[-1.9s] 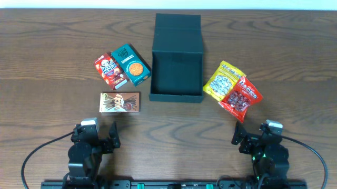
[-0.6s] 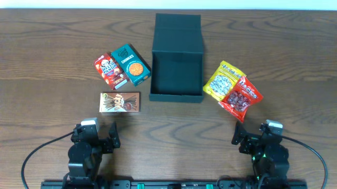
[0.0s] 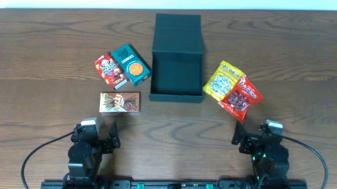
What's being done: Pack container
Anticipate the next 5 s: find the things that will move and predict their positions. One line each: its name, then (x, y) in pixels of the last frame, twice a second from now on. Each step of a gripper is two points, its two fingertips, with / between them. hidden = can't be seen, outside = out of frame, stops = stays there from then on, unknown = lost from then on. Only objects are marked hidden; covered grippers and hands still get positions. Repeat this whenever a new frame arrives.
red Hello Panda box: (111, 71) (111, 71) (111, 71) (111, 71) (111, 71) (111, 71) (111, 71) (109, 74) (108, 74) (106, 75) (105, 76)
robot's left gripper: (90, 125)/(115, 123) (92, 125)/(117, 123) (110, 126)/(126, 120) (100, 114)/(117, 107) (92, 93)/(114, 83) (102, 55)/(121, 41) (119, 66)/(132, 48) (124, 71)/(135, 53) (124, 72)/(136, 55) (123, 75)/(136, 58) (119, 78)/(134, 64)

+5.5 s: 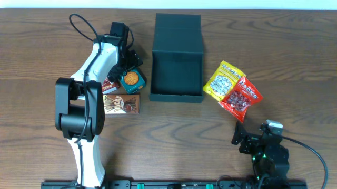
teal Chunkies cookie box: (127, 72) (127, 72) (126, 72) (144, 54) (165, 48) (183, 60) (187, 72) (186, 74) (187, 77) stops
robot's left gripper: (117, 77)/(136, 66) (118, 81)/(136, 70) (120, 78)/(134, 69) (128, 49)/(145, 42) (162, 46)/(179, 44) (181, 66)/(197, 68) (179, 75)/(195, 76) (176, 75)/(199, 75) (177, 73)/(188, 73) (171, 73)/(171, 73) (171, 74)/(172, 74)

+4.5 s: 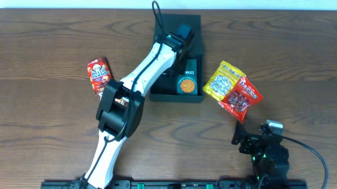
robot's left gripper: (171, 73)/(171, 73) (171, 74)/(172, 74) (179, 75)/(179, 75) (179, 77)/(180, 77) (168, 69)/(168, 69) (119, 50)/(120, 50) (111, 80)/(112, 79) (116, 109)/(128, 88) (127, 112)/(129, 89) (129, 116)/(129, 94) (124, 119)/(124, 97)

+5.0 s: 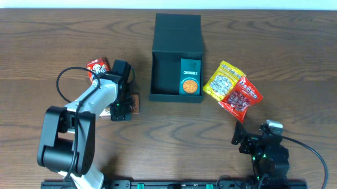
red Hello Panda box: (101, 77) (101, 77) (101, 69) (101, 64) stops
brown Pocky box: (120, 104) (120, 105) (125, 86) (137, 63) (154, 57) (166, 69) (166, 77) stops
robot's left gripper: (124, 119)/(124, 97) (123, 116)/(126, 98) (124, 103)/(129, 88) (132, 61)/(144, 50) (154, 61)/(168, 57) (158, 74)/(175, 73) (157, 73)/(177, 73) (160, 52)/(161, 52) (94, 48)/(102, 43) (84, 60)/(102, 45) (93, 70)/(110, 57)

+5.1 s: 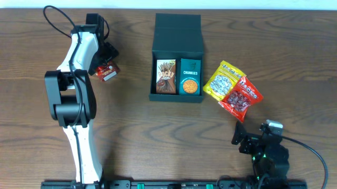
red Hello Panda box: (102, 64) (102, 63) (114, 43) (136, 40) (160, 54) (184, 68) (190, 74) stops
robot's left gripper: (94, 71)/(111, 59) (95, 70)/(108, 62) (102, 51)/(114, 44) (163, 40)/(176, 37) (178, 58)/(192, 58) (184, 72)/(197, 72) (186, 77)/(199, 77) (179, 78)/(202, 77) (182, 60)/(206, 59) (158, 30)/(184, 32) (95, 21)/(119, 15)

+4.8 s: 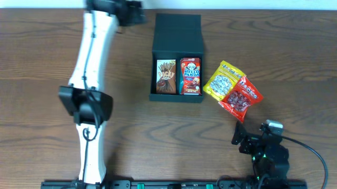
red candy bag: (241, 99) (241, 99) (241, 99) (241, 99) (240, 98) (238, 90) (224, 50) (184, 57) (172, 68) (169, 74) (168, 76)
robot's left gripper: (113, 22)/(137, 17) (98, 17)/(123, 13) (103, 16)/(128, 13) (106, 13)/(131, 10) (104, 14)/(129, 11) (104, 13)/(129, 11) (100, 14)/(126, 12) (78, 17)/(104, 13) (73, 19)/(99, 14) stops
robot's right gripper: (238, 122)/(264, 127) (245, 108)/(260, 118) (261, 98)/(264, 109) (248, 85)/(261, 105) (237, 91)/(248, 105) (242, 93)/(243, 93) (233, 45)/(233, 45) (183, 57)/(183, 57) (172, 73)/(173, 73) (174, 72)/(174, 72) (171, 73)/(172, 73)

